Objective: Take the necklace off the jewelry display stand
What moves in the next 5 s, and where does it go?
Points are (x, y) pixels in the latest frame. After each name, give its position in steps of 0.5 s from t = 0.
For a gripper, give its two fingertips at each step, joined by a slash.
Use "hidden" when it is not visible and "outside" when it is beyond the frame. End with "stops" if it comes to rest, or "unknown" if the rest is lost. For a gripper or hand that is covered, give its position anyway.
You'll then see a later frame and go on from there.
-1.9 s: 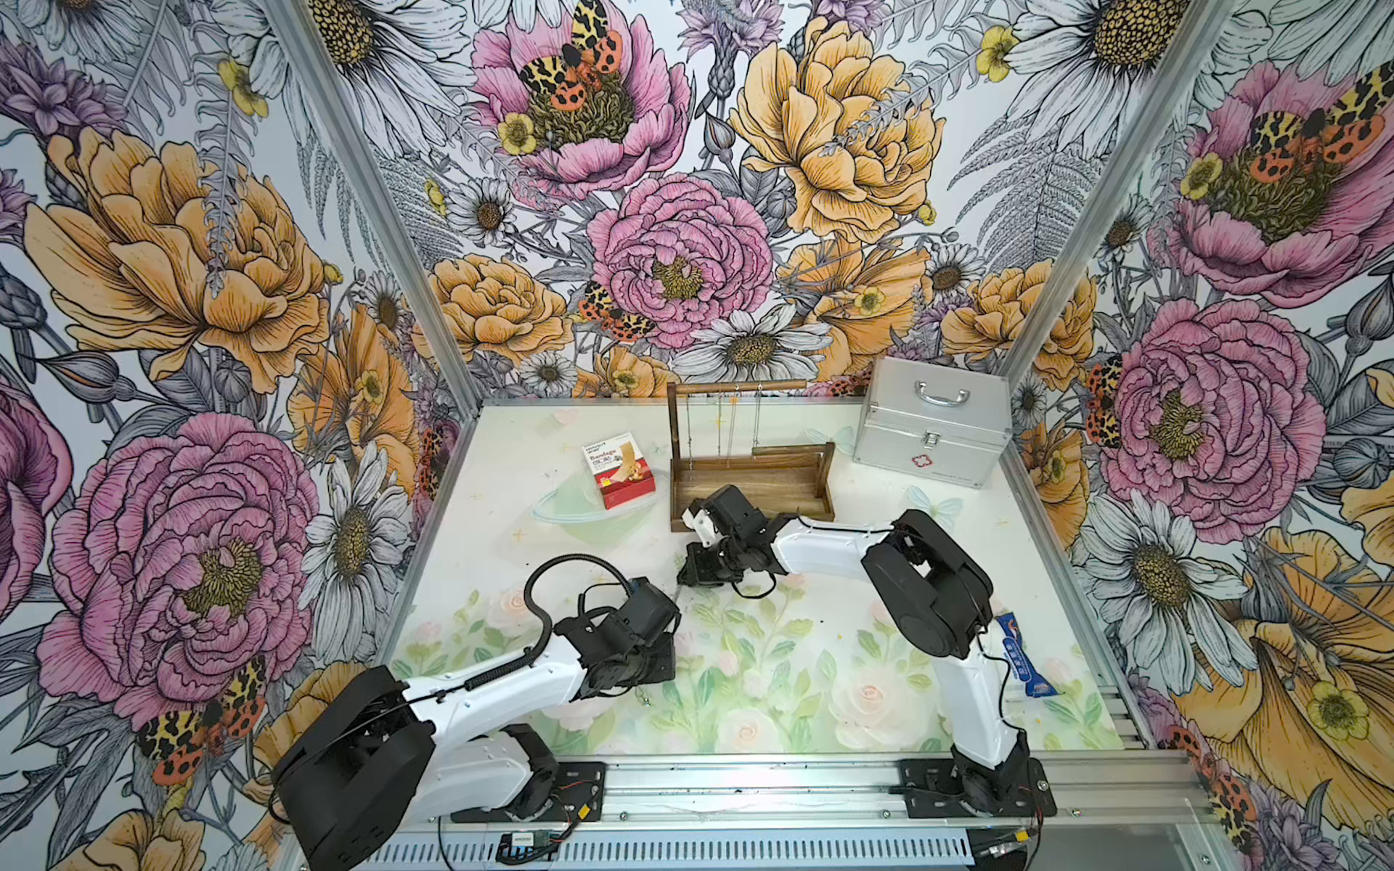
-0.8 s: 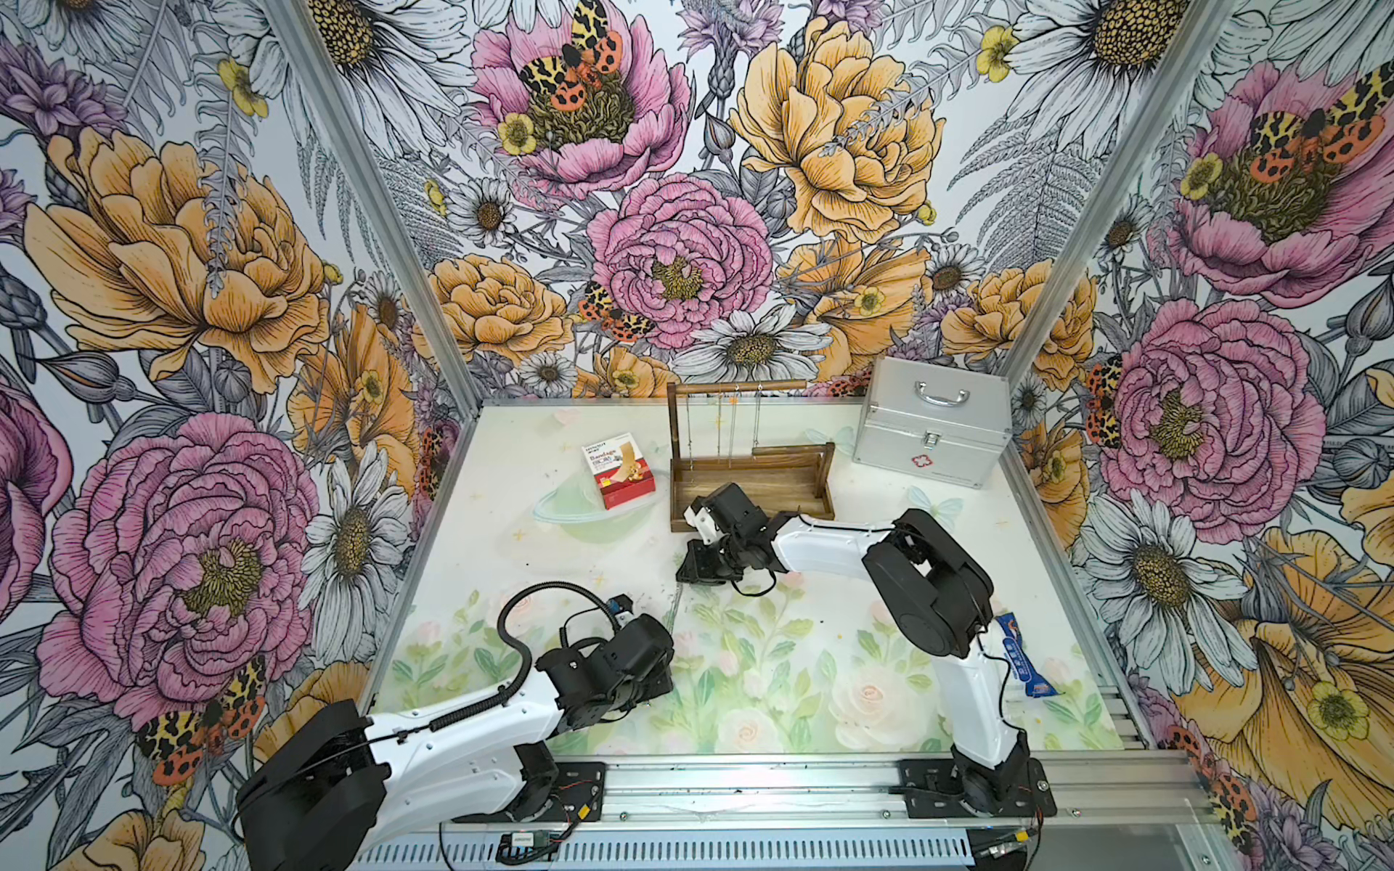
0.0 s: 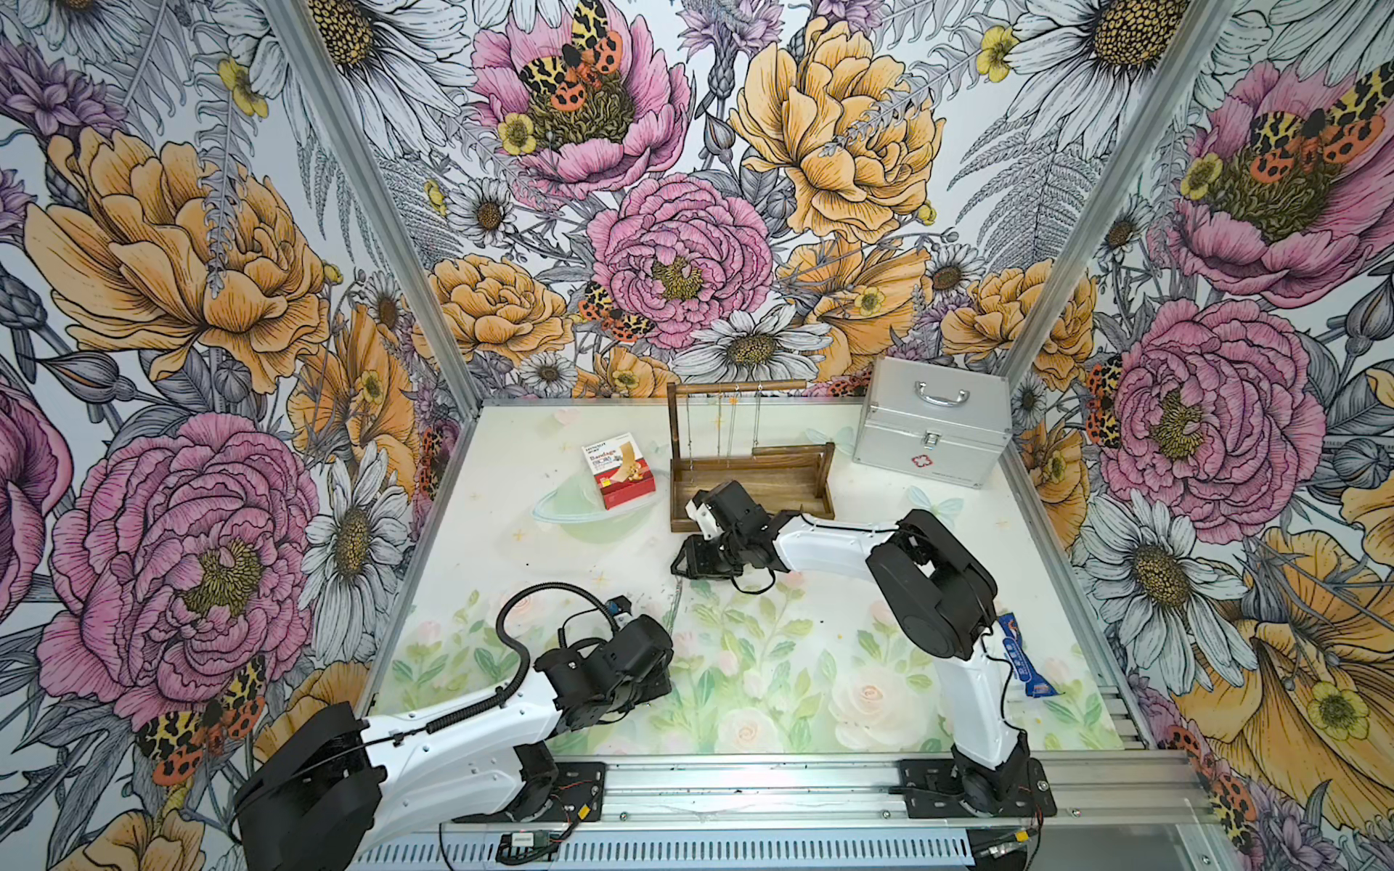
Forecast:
robot's left gripper: (655, 674)/(659, 672) (646, 672)/(656, 669) (661, 628)/(682, 623) (653, 546)/(707, 535) (644, 502)/(697, 486) (625, 504)/(677, 481) (635, 523)/(685, 506) stops
robot's right gripper: (674, 568)/(689, 568) (692, 552)/(709, 551) (790, 479)/(810, 481) (876, 461)/(893, 470) (869, 455)/(881, 462) (865, 449)/(875, 455) (824, 435)/(834, 438) (774, 393)/(783, 394) (765, 400)/(774, 401) stops

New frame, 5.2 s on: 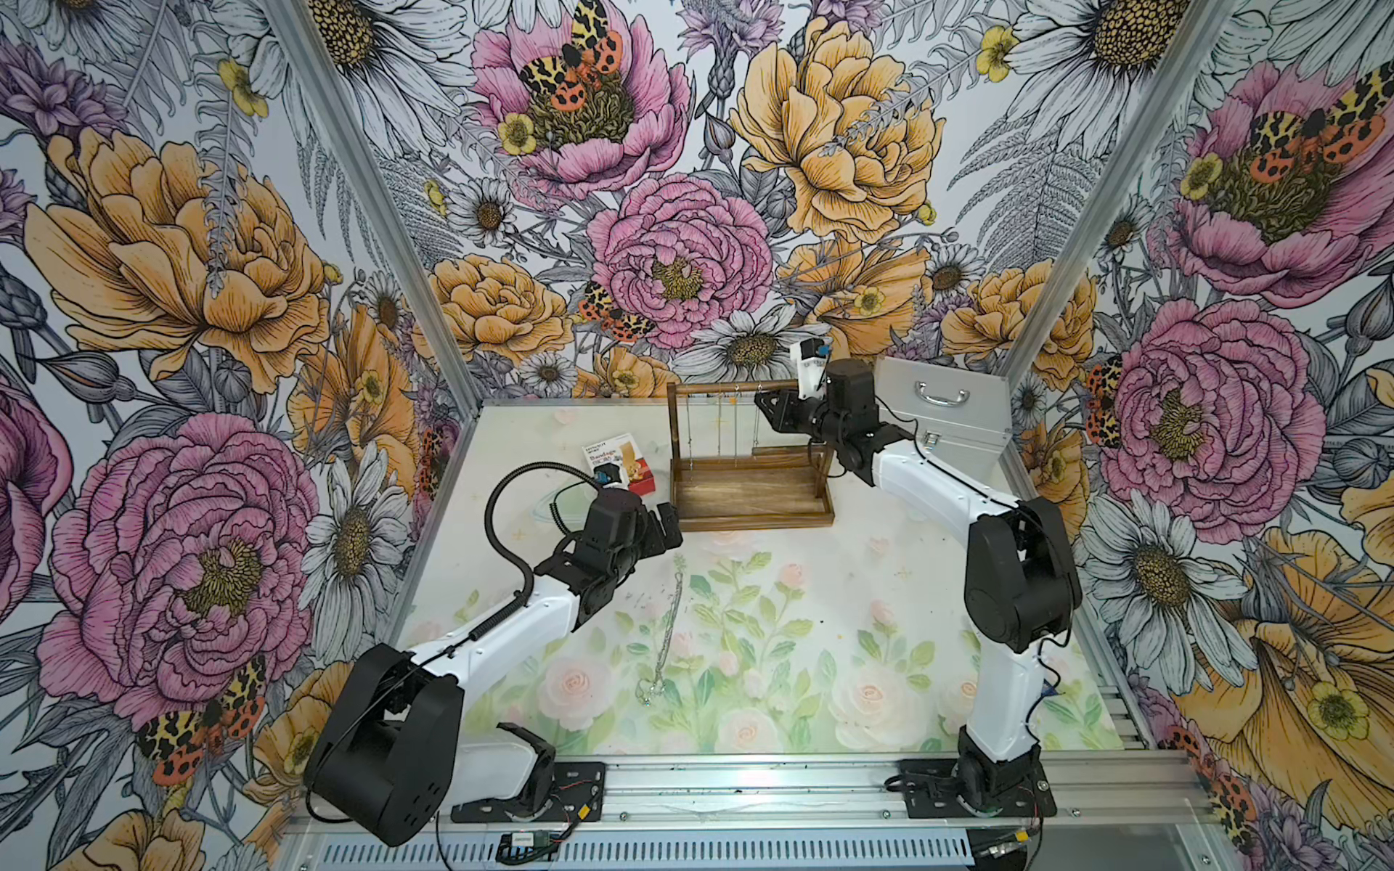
thin silver pendant necklace: (756, 425) (756, 425) (756, 425) (756, 425) (759, 427) (772, 429) (787, 429) (804, 429) (815, 427) (834, 421) (869, 406)
robot's right gripper: (756, 397)/(763, 398) (756, 392)/(760, 393) (759, 393)/(760, 393) (760, 392)/(760, 392) (764, 397)/(764, 397) (781, 394)/(781, 394) (801, 388)/(801, 388) (814, 390)/(815, 390) (822, 384)/(822, 384) (844, 370)/(845, 370) (885, 351)/(885, 351)

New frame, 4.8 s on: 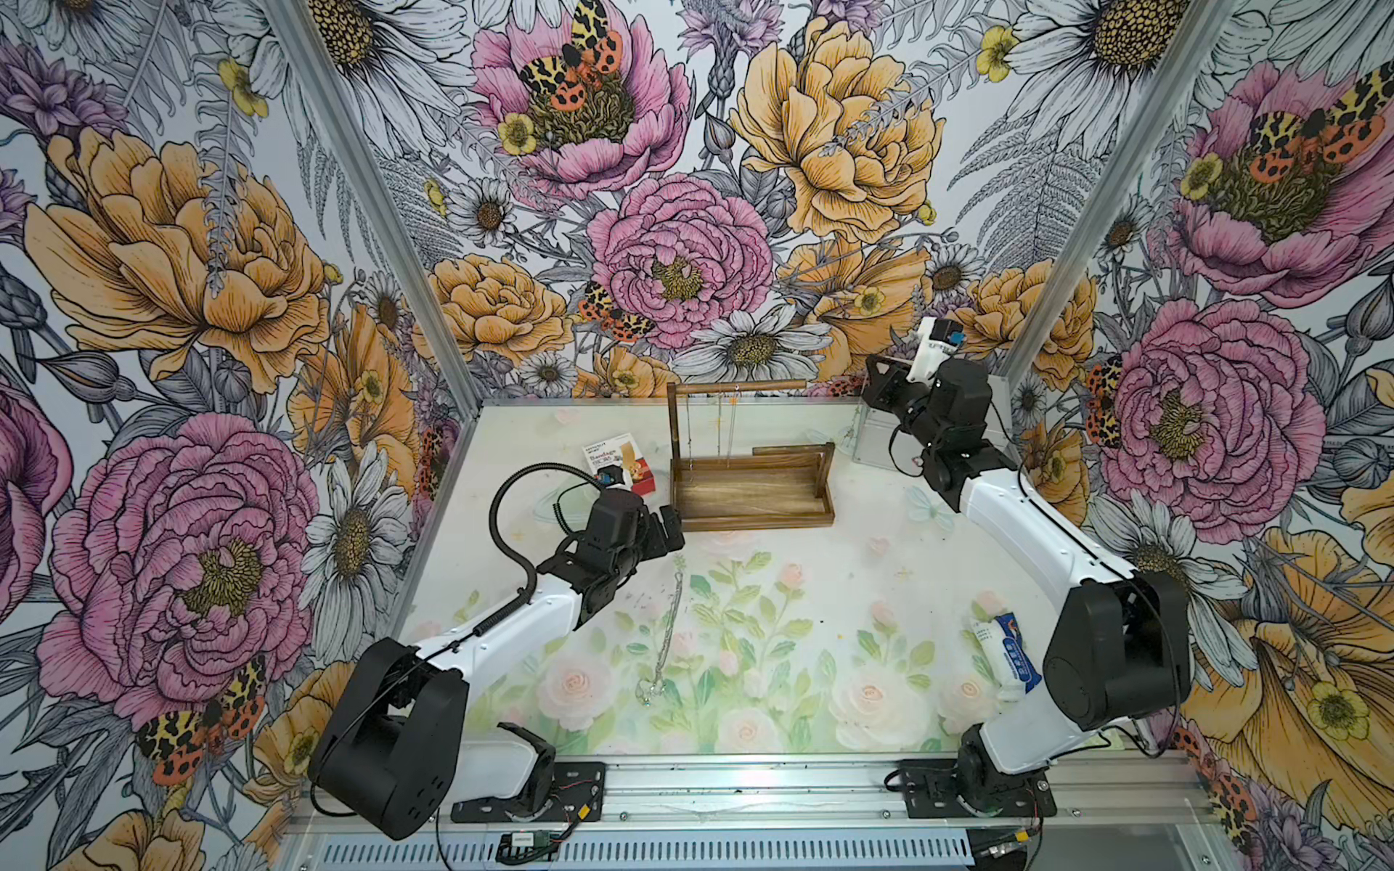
thin silver pendant necklace: (858, 409) (888, 404) (899, 436) (878, 485) (849, 509) (829, 539) stops
robot's left gripper: (628, 527)/(678, 514) (627, 522)/(677, 510) (625, 517)/(675, 504) (624, 515)/(675, 503) (665, 513)/(714, 515) (749, 509)/(793, 537) (800, 517)/(835, 549) (810, 526)/(835, 547) (818, 544)/(837, 561) stops
robot's right gripper: (872, 357)/(872, 357) (910, 343)/(911, 343) (920, 377)/(921, 377) (900, 427)/(901, 427) (865, 467)/(865, 467) (842, 494)/(842, 494) (835, 501)/(836, 501) stops

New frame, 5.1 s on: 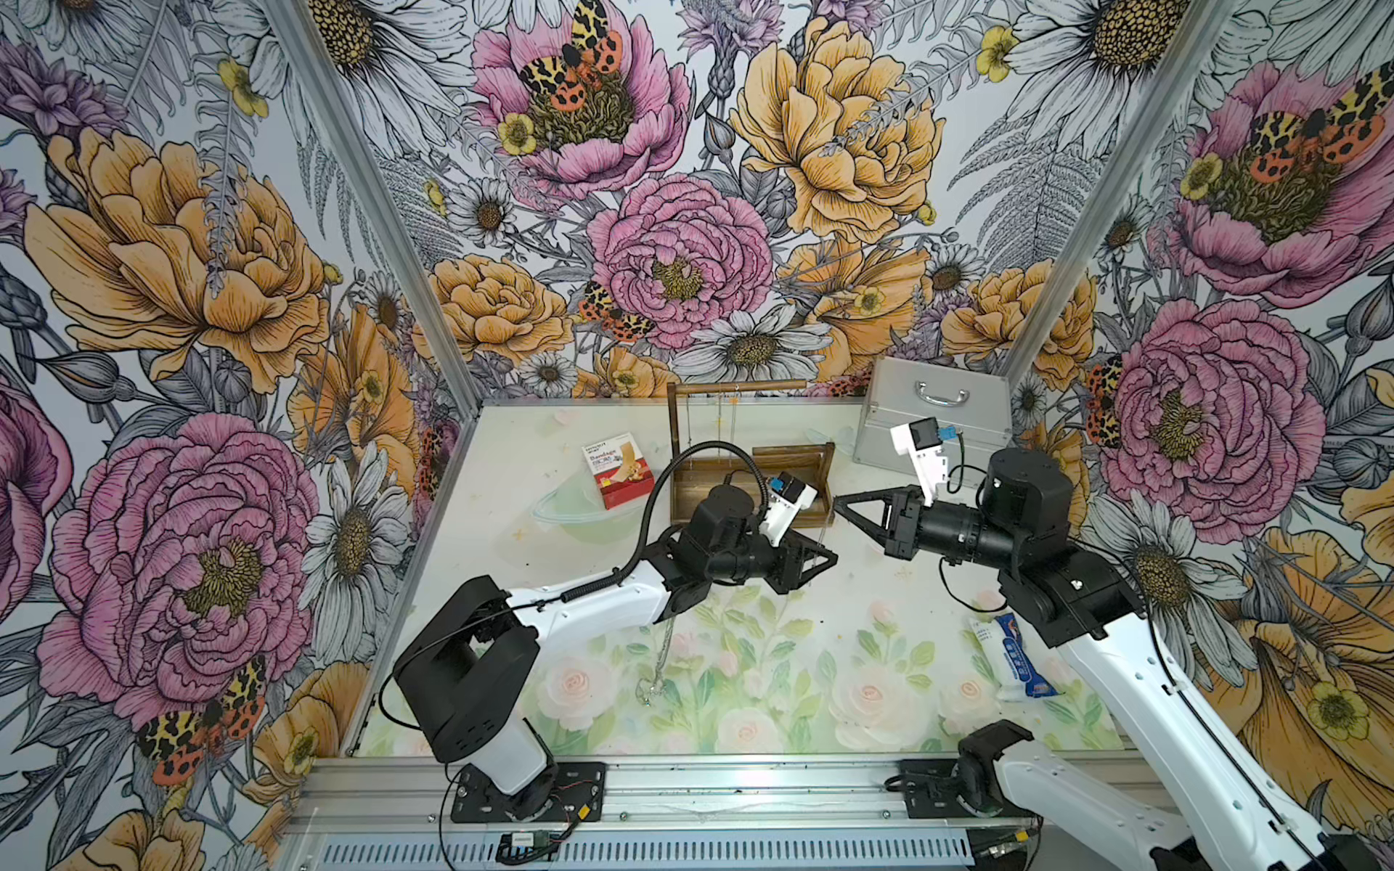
thin silver pendant necklace: (823, 547) (823, 547) (822, 547) (809, 561) (787, 579) (771, 582) (765, 583) (762, 594) (747, 616) (733, 627) (729, 628)
robot's left gripper: (825, 550)/(836, 559) (825, 556)/(832, 562) (822, 567)/(823, 568) (802, 581)/(803, 581) (773, 589)/(774, 589) (754, 571)/(755, 571) (745, 572)/(746, 572) (743, 593)/(744, 593) (731, 638)/(732, 638) stops
robot's right gripper: (834, 503)/(834, 503) (834, 503)/(834, 503) (834, 503)/(834, 503) (828, 516)/(829, 516) (815, 547)/(825, 551) (804, 570)/(818, 579) (801, 568)/(816, 578) (800, 569)/(815, 578) (775, 576)/(785, 579) (735, 594)/(746, 595) (733, 598)/(743, 598)

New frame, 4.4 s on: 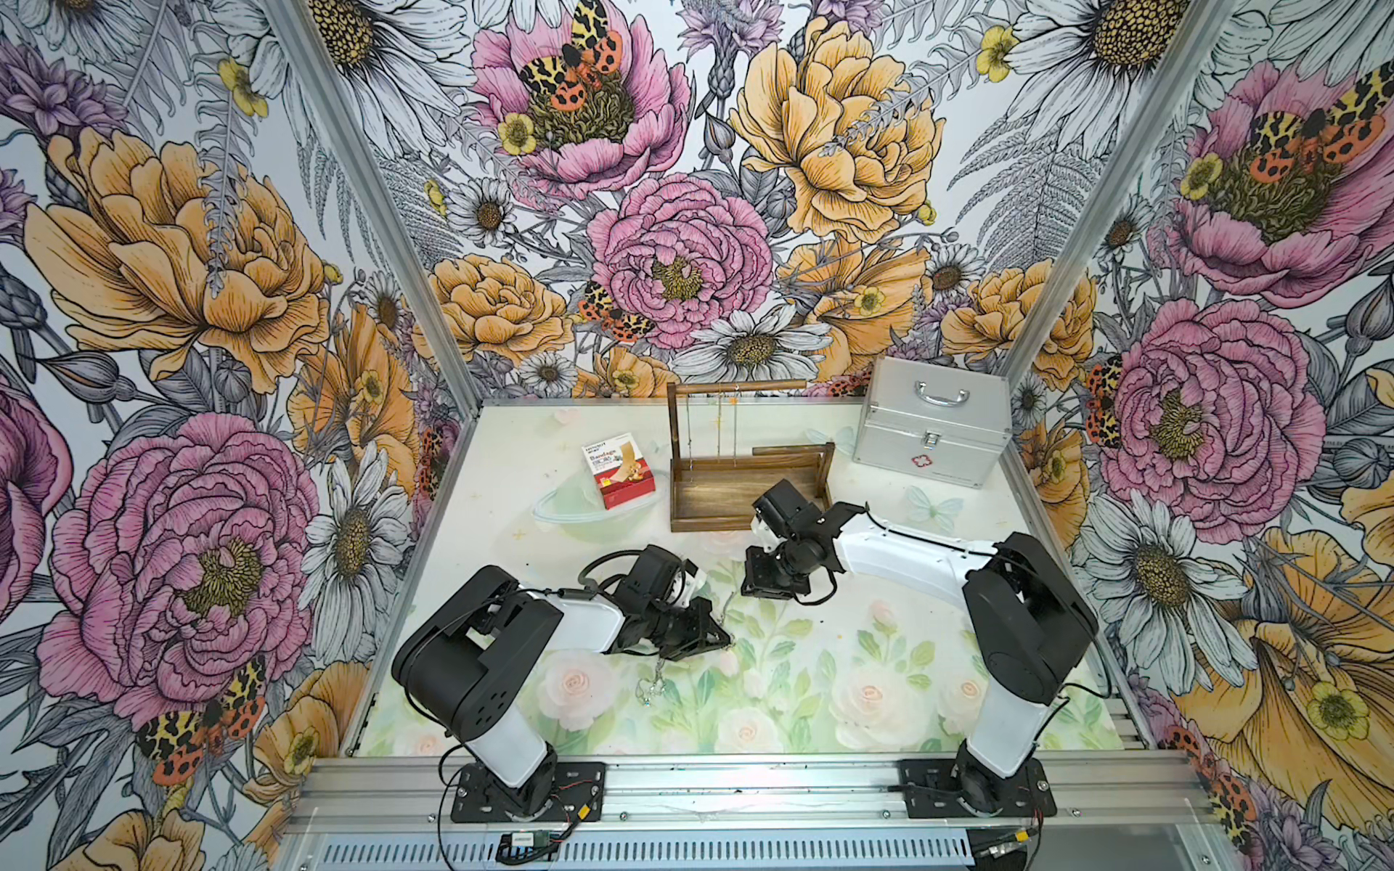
robot's left gripper: (729, 643)/(730, 642) (728, 646)/(728, 645) (728, 645)/(729, 645) (728, 645)/(729, 645) (729, 646)/(730, 645) (729, 645)/(730, 645) (729, 645)/(730, 645) (729, 645)/(730, 645) (727, 650)/(728, 650) (718, 657)/(720, 657) (707, 668)/(715, 664)
robot's right gripper: (743, 591)/(754, 593) (732, 598)/(742, 598) (726, 601)/(736, 601) (729, 601)/(734, 601) (733, 600)/(733, 600) (730, 594)/(737, 593) (727, 596)/(735, 595) (729, 598)/(733, 597) (731, 595)/(732, 595) (717, 592)/(718, 591) (712, 587)/(712, 587)

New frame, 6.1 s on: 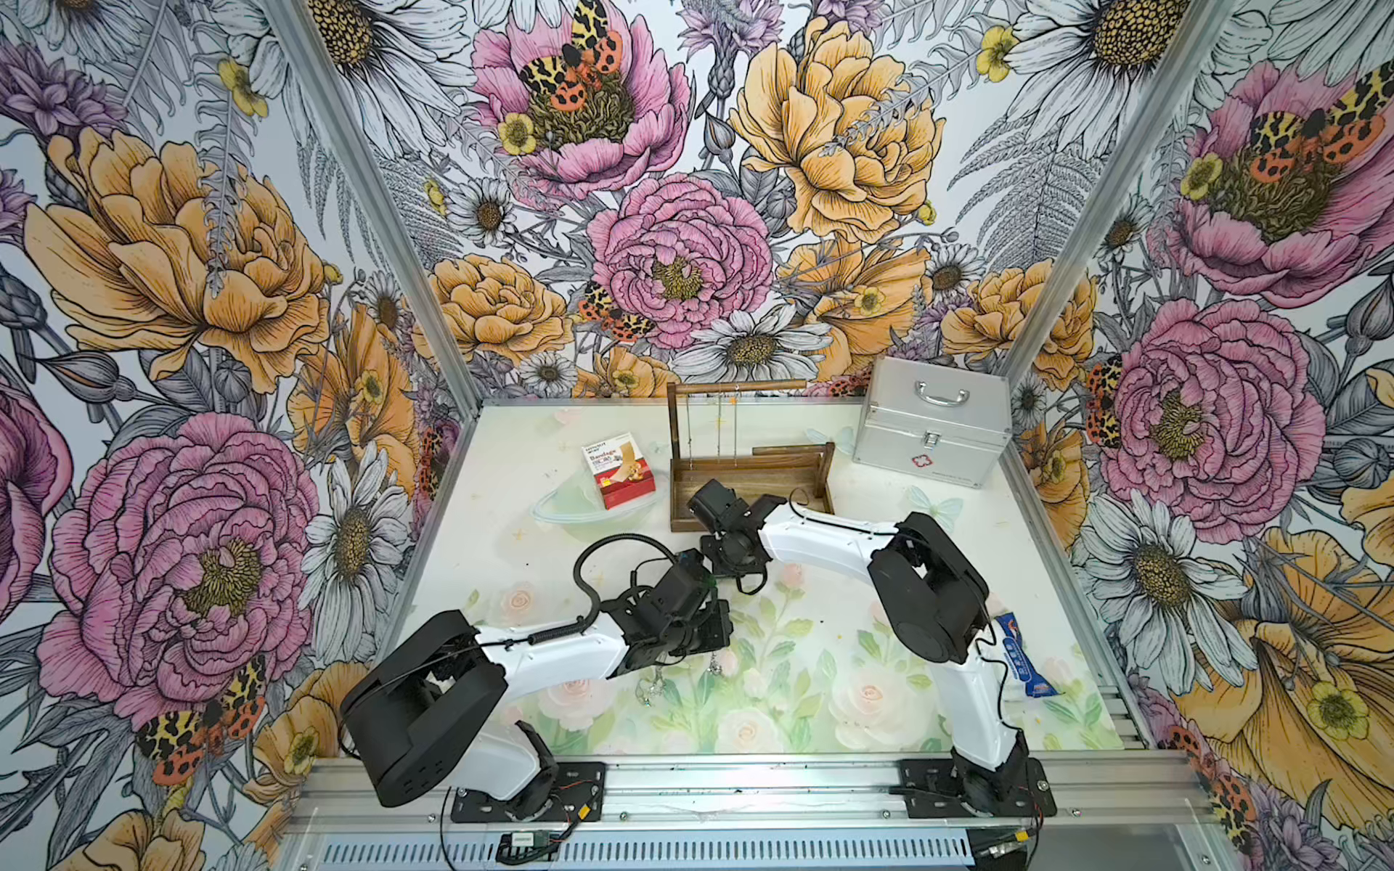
robot's left gripper: (732, 630)/(733, 630) (727, 640)/(729, 640) (721, 664)/(722, 664) (715, 673)/(720, 672) (719, 595)/(760, 590) (628, 542)/(676, 527) (590, 555)/(643, 541) (564, 550)/(615, 529) stops
robot's right gripper: (719, 568)/(719, 568) (719, 568)/(719, 568) (714, 570)/(714, 570) (723, 574)/(723, 574) (760, 524)/(770, 526) (835, 493)/(866, 496) (820, 442)/(831, 442) (754, 404)/(764, 405) (742, 396)/(753, 398) stops

